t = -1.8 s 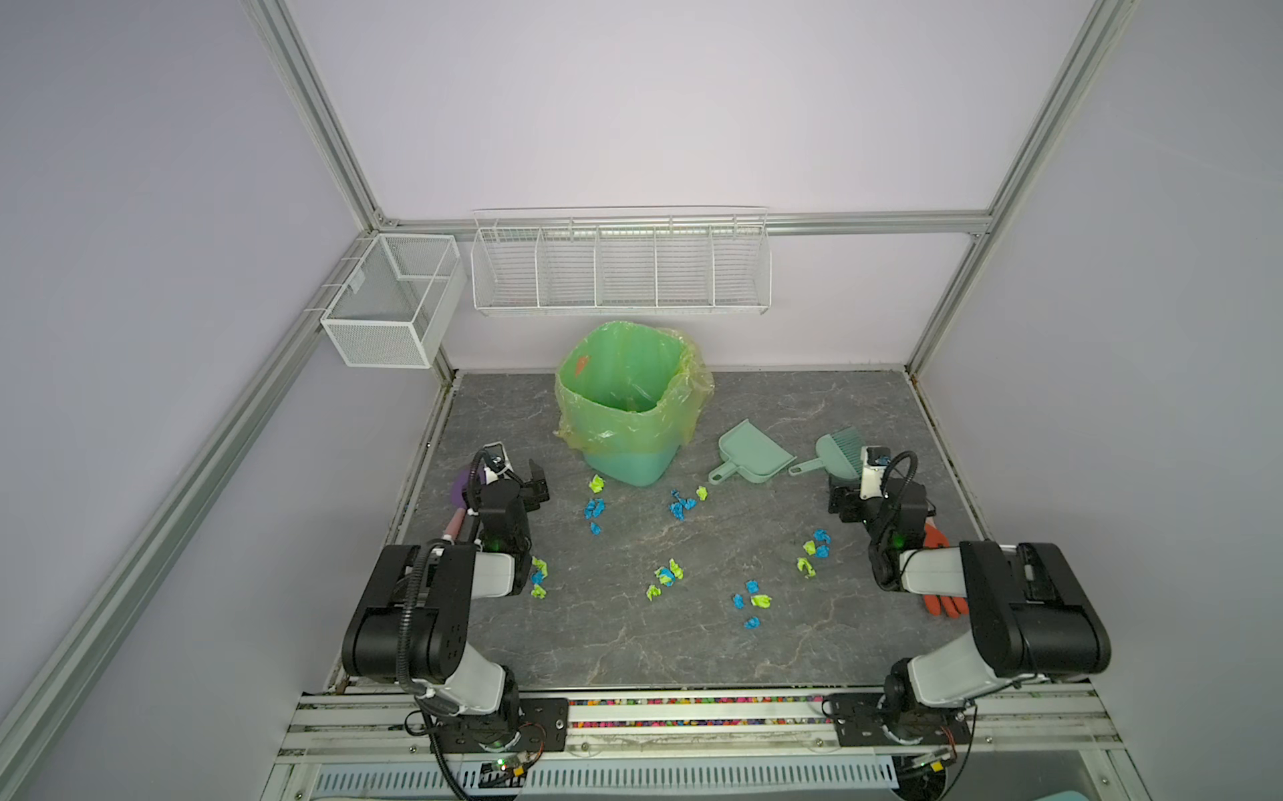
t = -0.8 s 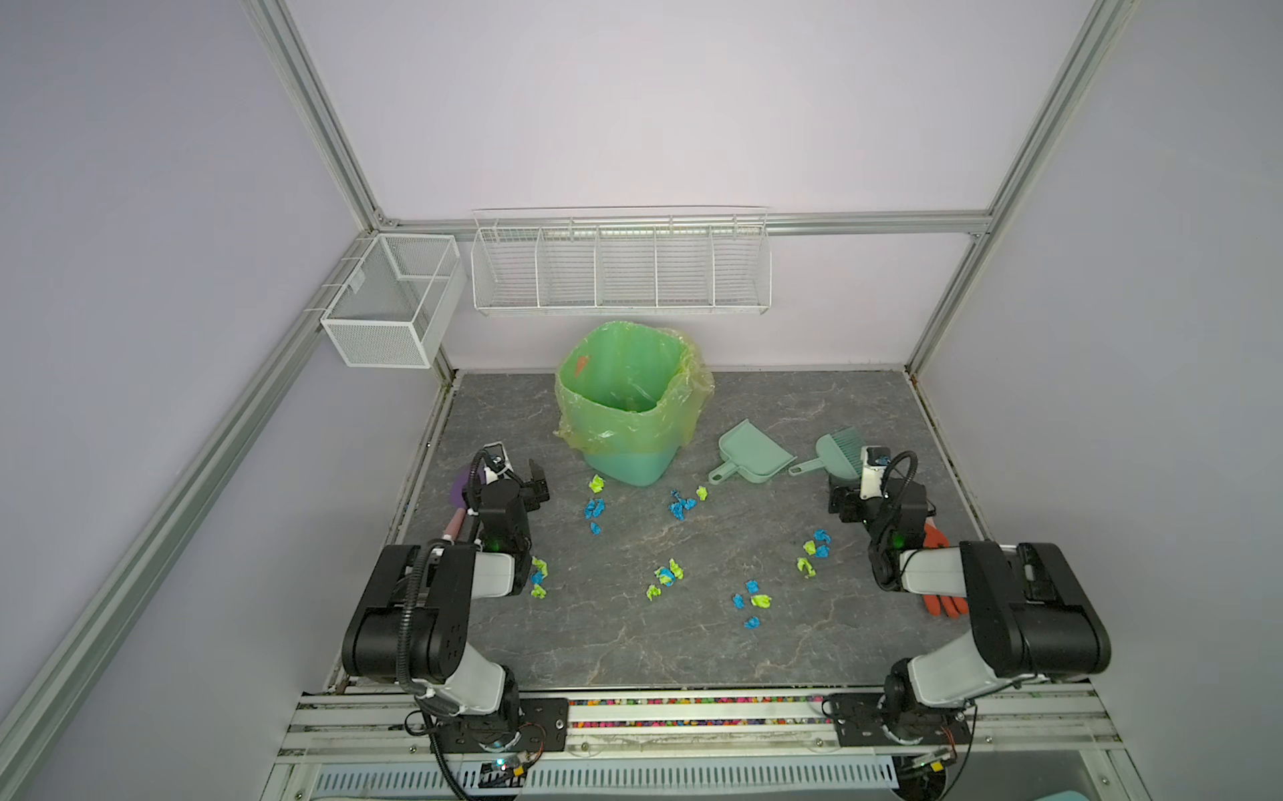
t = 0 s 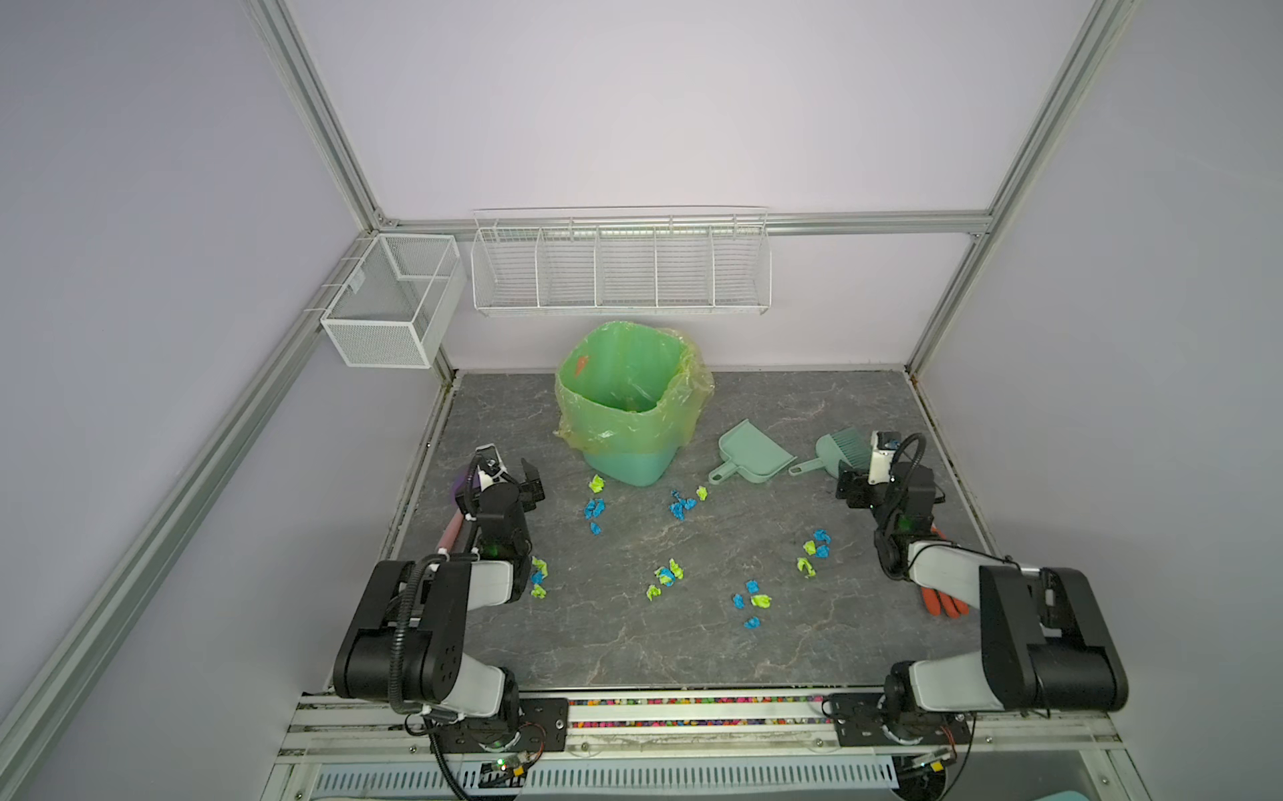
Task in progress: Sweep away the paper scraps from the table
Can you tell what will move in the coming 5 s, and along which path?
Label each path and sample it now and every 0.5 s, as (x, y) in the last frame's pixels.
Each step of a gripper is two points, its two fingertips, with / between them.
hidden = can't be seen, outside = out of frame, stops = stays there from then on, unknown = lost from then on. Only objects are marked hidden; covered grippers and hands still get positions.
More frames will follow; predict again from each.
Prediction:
left gripper: (473, 459)/(523, 457) (463, 445)/(515, 439) (542, 460)/(567, 473) (648, 496)/(660, 524) (691, 506)/(688, 540) (713, 507)/(696, 545) (710, 511)/(694, 549) (708, 511)/(692, 550) stops
right gripper: (840, 463)/(882, 463) (850, 451)/(892, 451) (839, 433)/(878, 429) (822, 442)/(856, 452) (810, 446)/(846, 471) (799, 448)/(837, 484) (789, 450)/(821, 480) (793, 454)/(821, 479) (800, 458)/(825, 480) (804, 464)/(828, 484) (805, 473)/(830, 492)

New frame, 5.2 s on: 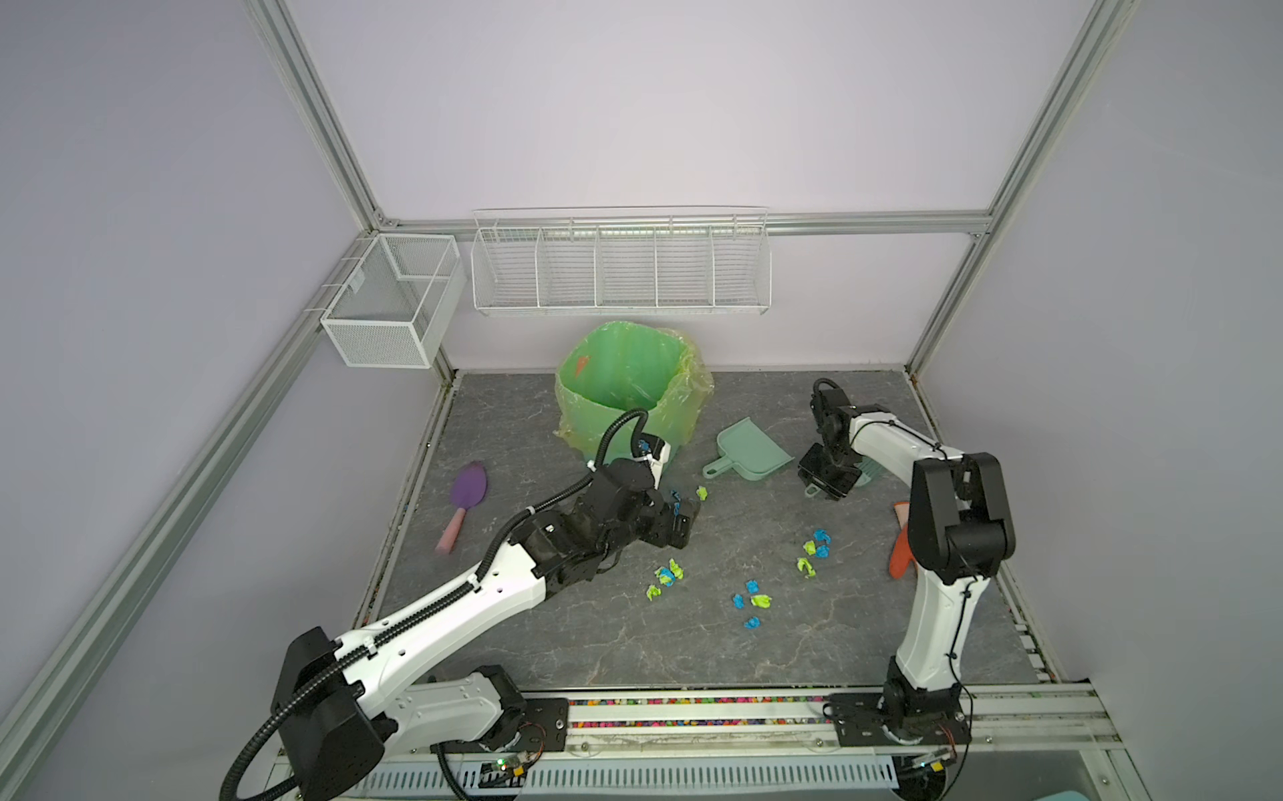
green hand brush: (852, 467) (845, 464) (837, 456) (832, 445) (832, 436) (830, 428) (821, 427) (812, 427) (803, 431) (793, 436) (787, 439)
left gripper: (700, 507)/(684, 545) (700, 505)/(684, 543) (700, 505)/(685, 543) (697, 503)/(686, 540) (692, 498)/(686, 534) (692, 491)/(690, 525) (715, 473)/(712, 509) (738, 455)/(734, 493) (752, 451)/(748, 484) (767, 448)/(763, 476) (775, 447)/(772, 469)
right gripper: (806, 477)/(830, 495) (807, 478)/(826, 493) (810, 482)/(824, 493) (814, 482)/(826, 489) (820, 474)/(830, 479) (822, 469)/(832, 471) (814, 472)/(824, 472) (806, 475)/(816, 473) (798, 484)/(808, 480) (790, 493)/(800, 488) (784, 499)/(794, 493)

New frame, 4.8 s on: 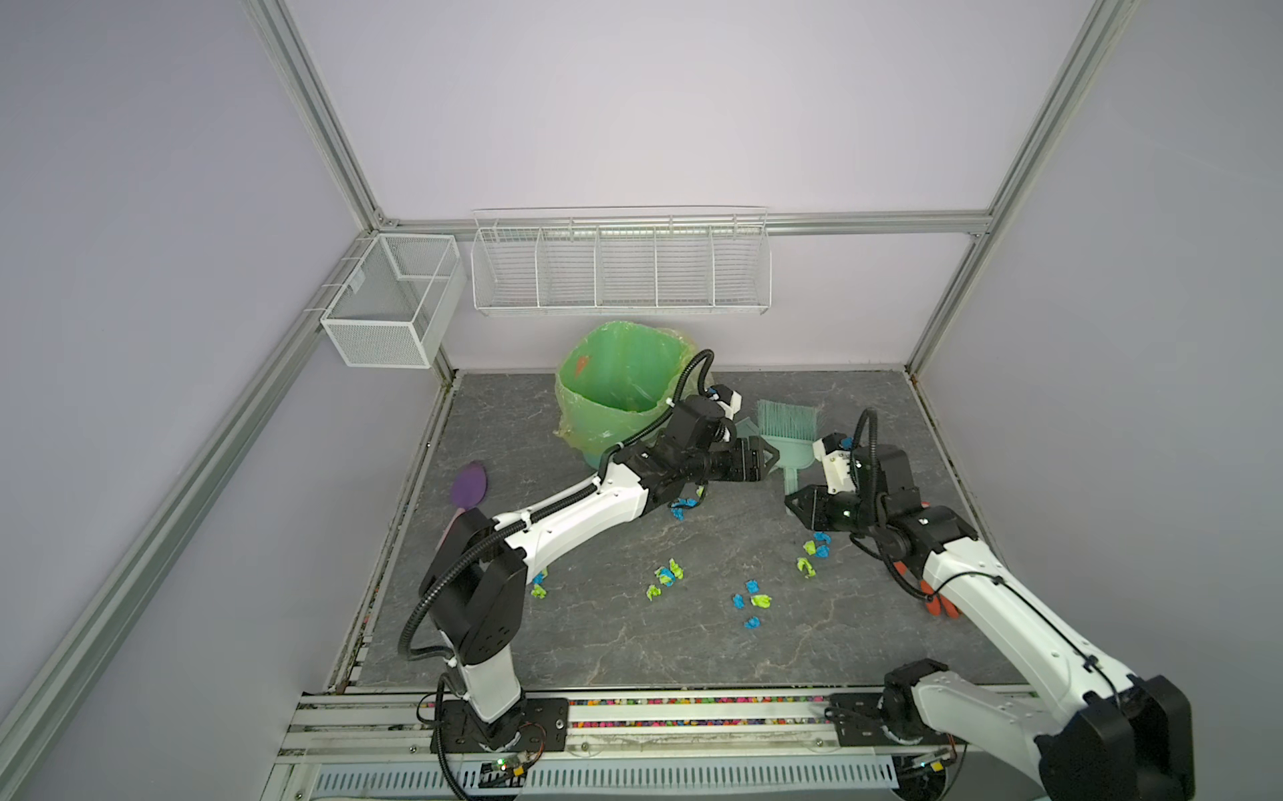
green hand brush: (788, 439) (786, 439) (784, 439) (777, 437) (756, 431) (741, 410) (734, 382) (736, 366) stops
left gripper: (776, 447)/(772, 471) (775, 447)/(772, 466) (774, 448)/(772, 461) (768, 447)/(767, 456) (749, 438)/(749, 446) (734, 418)/(734, 426) (724, 392)/(726, 400) (726, 378)/(730, 386) stops
right gripper: (786, 499)/(796, 493) (780, 500)/(791, 494) (775, 500)/(787, 494) (767, 505)/(792, 489) (764, 503)/(795, 484) (765, 480)/(800, 468) (766, 447)/(806, 445) (762, 427)/(794, 427) (762, 412)/(781, 413) (756, 411)/(768, 407) (757, 403)/(767, 399)

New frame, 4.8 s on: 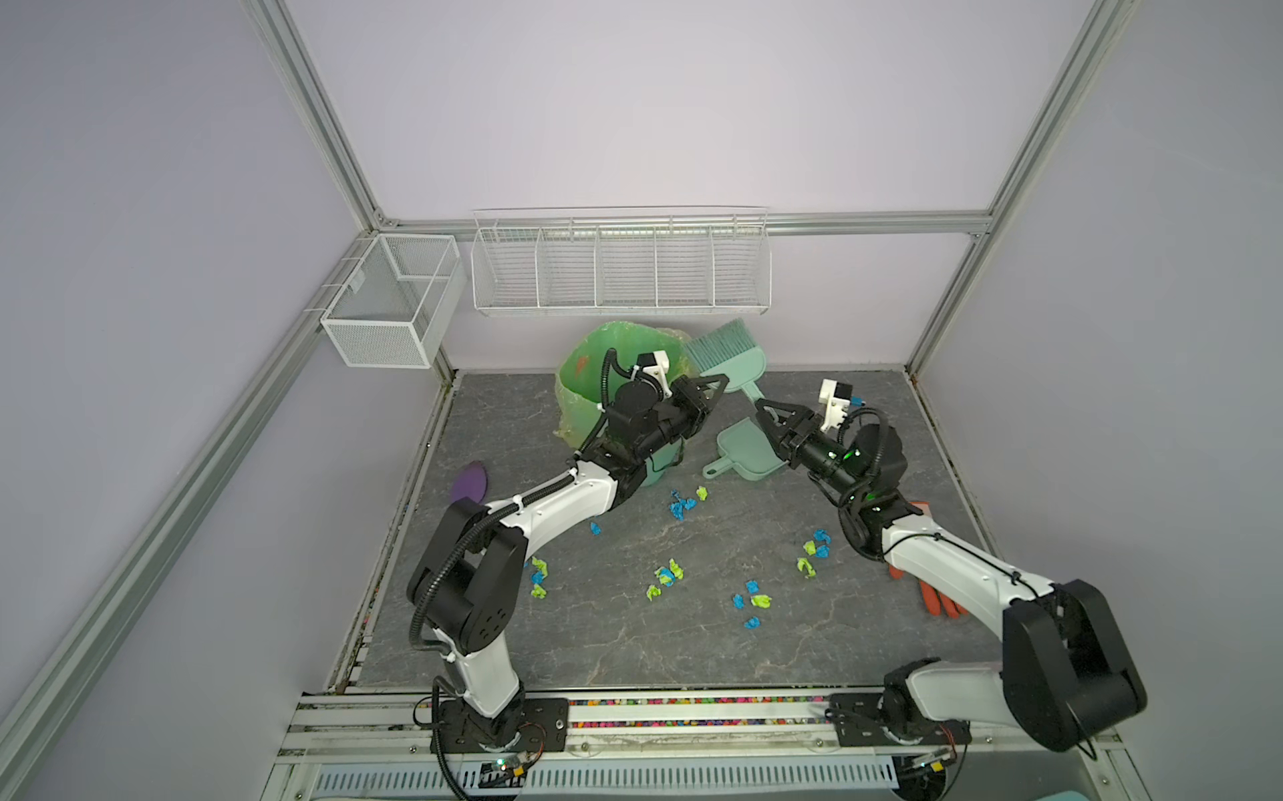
green hand brush: (734, 362) (738, 360) (744, 362) (754, 381) (767, 410) (790, 427) (809, 444) (823, 454) stops
left gripper: (726, 374)/(728, 382) (726, 374)/(728, 386) (728, 376)/(730, 392) (718, 398)/(710, 425) (714, 423)/(699, 456) (726, 473)/(713, 503) (728, 480)/(720, 508) (739, 458)/(731, 486) (729, 450)/(720, 478) (726, 457)/(723, 483) (727, 459)/(730, 486)
right gripper: (756, 403)/(766, 398) (758, 405)/(768, 400) (762, 409)/(772, 405) (778, 421)/(786, 416) (791, 443)/(799, 437) (813, 459)/(822, 453) (831, 477)/(839, 471) (845, 490)/(853, 482) stops

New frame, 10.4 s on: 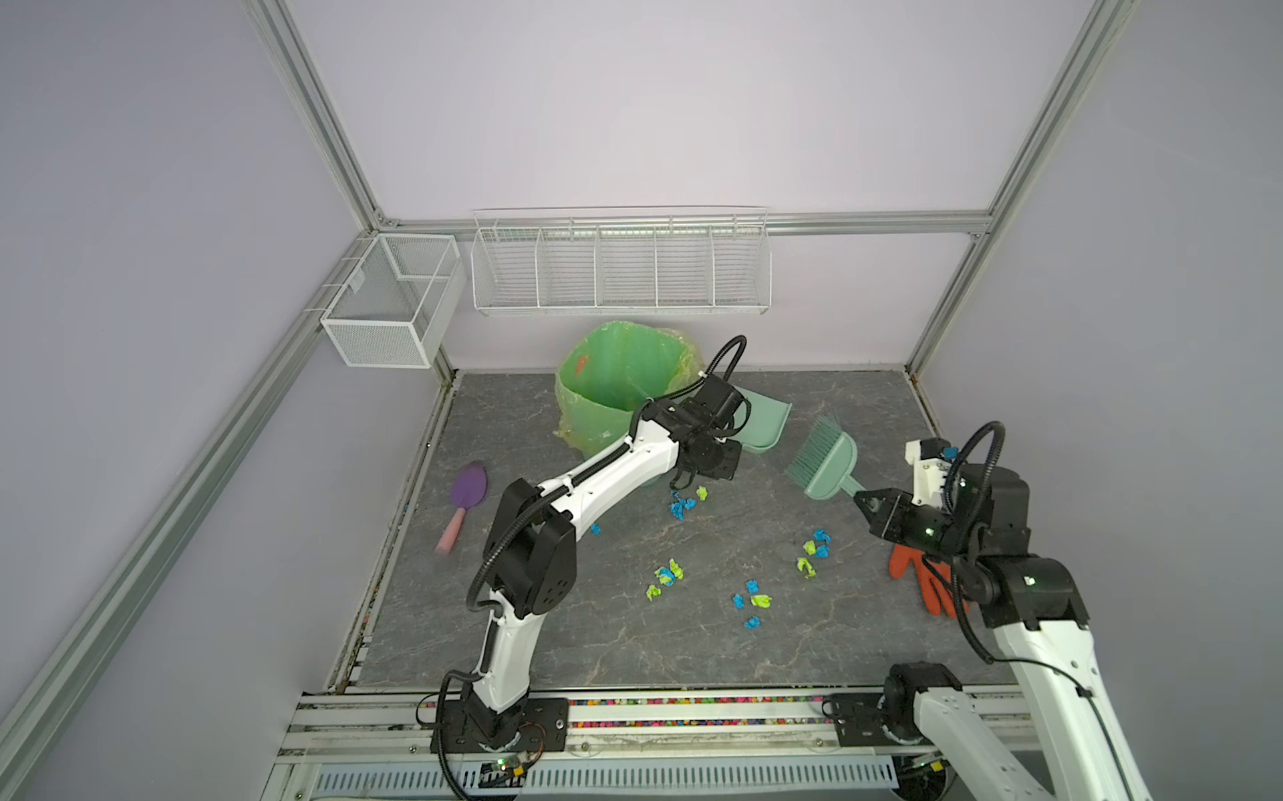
green hand brush: (828, 465) (838, 473) (855, 495) (873, 521) (877, 538) (869, 544) (855, 540) (850, 542) (839, 551) (839, 520) (842, 479)
green dustpan: (754, 425) (725, 453) (708, 471) (720, 501) (737, 522) (742, 529) (742, 534) stops
yellow-green paper scrap: (806, 567) (806, 567) (806, 567) (806, 567) (806, 567) (806, 567) (806, 567) (806, 567) (803, 565) (794, 551) (784, 535)
yellow-green paper scrap: (810, 547) (810, 547) (810, 547) (810, 547) (810, 547) (810, 547) (810, 547) (810, 547) (810, 547) (794, 536) (774, 523)
left gripper: (728, 453)/(736, 459) (699, 484)/(707, 490) (678, 505)/(687, 511) (686, 529)/(695, 537) (703, 541)/(710, 549) stops
right gripper: (852, 499)/(860, 491) (864, 505)/(870, 497) (877, 521)/(881, 512) (890, 535)/(893, 525) (892, 541)/(894, 531) (882, 543)/(884, 533) (866, 537)/(868, 527) (859, 538)/(861, 528) (845, 547)/(847, 537) (843, 518)/(845, 508) (844, 481)/(846, 471)

